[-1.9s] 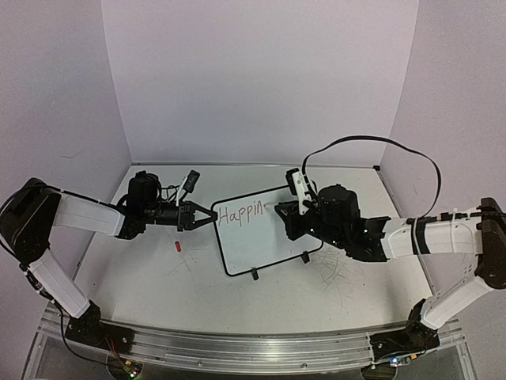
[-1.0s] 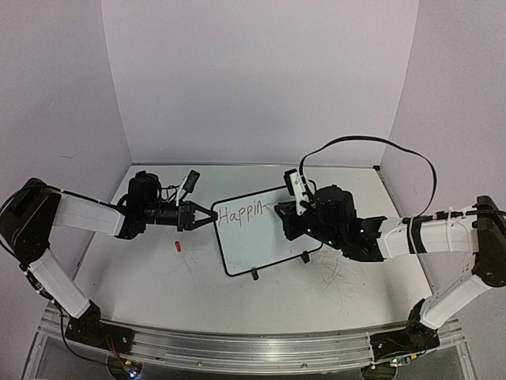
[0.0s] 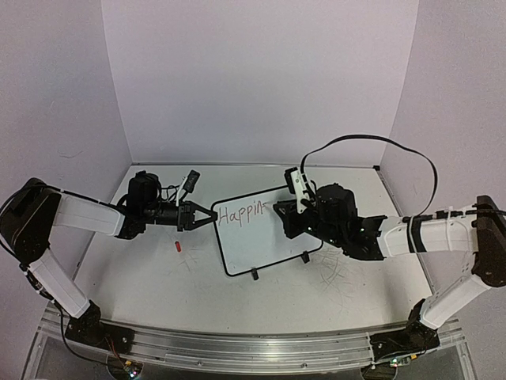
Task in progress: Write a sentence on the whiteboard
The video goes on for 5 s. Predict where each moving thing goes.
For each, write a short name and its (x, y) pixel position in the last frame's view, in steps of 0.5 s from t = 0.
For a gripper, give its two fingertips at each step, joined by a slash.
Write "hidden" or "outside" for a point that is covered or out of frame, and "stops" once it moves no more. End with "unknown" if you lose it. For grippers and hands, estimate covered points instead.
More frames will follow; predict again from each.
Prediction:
white marker pen: (280, 207) (284, 206) (288, 206) (291, 206) (290, 205) (290, 204) (289, 204) (286, 204) (285, 205) (289, 208) (290, 211)
right gripper: (274, 206)/(277, 203) (277, 205)/(281, 202) (281, 205)/(285, 202) (285, 204)/(288, 201) (284, 204)/(288, 201) (284, 204)/(288, 200) (283, 203)/(287, 200) (280, 203)/(284, 200) (279, 204)/(283, 201) (283, 207)/(287, 204) (283, 210)/(287, 207)

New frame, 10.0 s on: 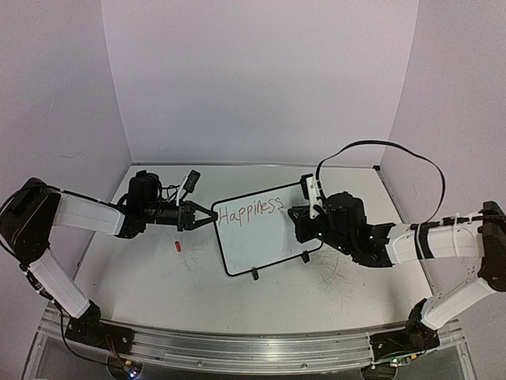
white marker pen: (294, 212) (301, 212) (279, 225) (254, 239) stops
right gripper: (288, 211)/(292, 208) (294, 210)/(298, 206) (272, 225)/(276, 220) (247, 240)/(250, 235) (243, 241)/(247, 236) (246, 237)/(249, 233) (244, 236)/(247, 231) (242, 238)/(245, 233) (244, 240)/(247, 235) stops

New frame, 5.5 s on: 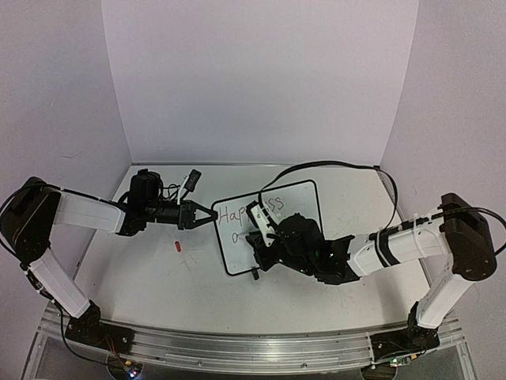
white marker pen: (252, 236) (252, 236) (253, 239) (255, 246) (253, 251) (252, 250) (255, 245) (258, 240) (258, 237) (255, 235) (255, 233)
right gripper: (246, 237)/(250, 233) (246, 237)/(250, 233) (247, 241)/(251, 236) (249, 248)/(252, 243) (247, 253)/(250, 248) (246, 252)/(249, 247) (249, 247)/(253, 242) (252, 242)/(256, 237) (252, 238)/(256, 234) (249, 236)/(253, 231) (248, 233)/(252, 229)

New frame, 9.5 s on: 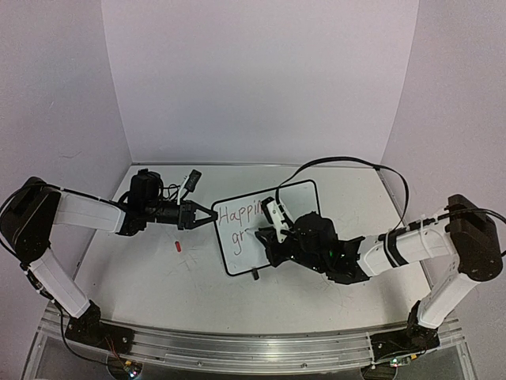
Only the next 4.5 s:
white marker pen: (261, 232) (262, 237) (265, 240) (268, 238) (267, 233) (263, 230) (280, 227) (275, 230) stops
right gripper: (255, 233)/(259, 229) (255, 238)/(259, 234) (259, 241)/(263, 236) (262, 239)/(266, 235) (261, 234)/(265, 230) (256, 231)/(260, 227) (273, 227)/(277, 223) (269, 230)/(272, 226) stops

